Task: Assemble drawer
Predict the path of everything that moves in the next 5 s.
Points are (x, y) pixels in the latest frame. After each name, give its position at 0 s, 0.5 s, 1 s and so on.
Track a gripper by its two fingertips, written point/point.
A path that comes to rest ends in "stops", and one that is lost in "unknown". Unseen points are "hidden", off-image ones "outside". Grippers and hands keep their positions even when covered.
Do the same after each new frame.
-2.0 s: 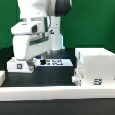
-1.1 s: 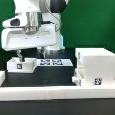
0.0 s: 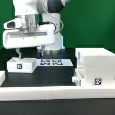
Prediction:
white drawer with knob: (22, 65) (22, 65) (22, 65) (22, 65) (27, 65) (40, 62) (45, 62) (49, 64) (52, 64) (56, 65) (59, 65)
gripper: (23, 58)/(39, 57) (26, 62)/(41, 60) (27, 67)/(41, 65) (31, 67)/(36, 66) (36, 66)/(37, 66) (52, 61)/(53, 61) (56, 62)/(57, 62) (54, 61)/(55, 61) (53, 61)/(53, 61) (52, 63)/(52, 62) (53, 64)/(53, 63)

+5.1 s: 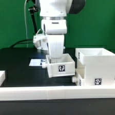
white drawer with knob: (60, 65) (62, 66) (64, 67) (67, 68) (69, 69) (71, 69) (72, 69) stops
gripper: (53, 64)/(53, 63) (54, 64)/(54, 64) (57, 65)/(57, 65) (59, 67)/(59, 67) (61, 68)/(61, 67) (65, 67)/(64, 67) (65, 67)/(65, 67) (66, 68)/(65, 65) (65, 59)/(62, 54) (50, 59)/(49, 54) (45, 71)/(44, 63)

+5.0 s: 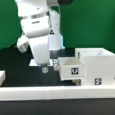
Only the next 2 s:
white drawer with knob: (73, 68) (75, 68) (80, 68) (86, 68) (93, 68)
gripper: (45, 71)/(44, 63) (57, 75)/(54, 66) (59, 75)/(57, 67) (76, 73)/(72, 65) (66, 74)/(63, 65)

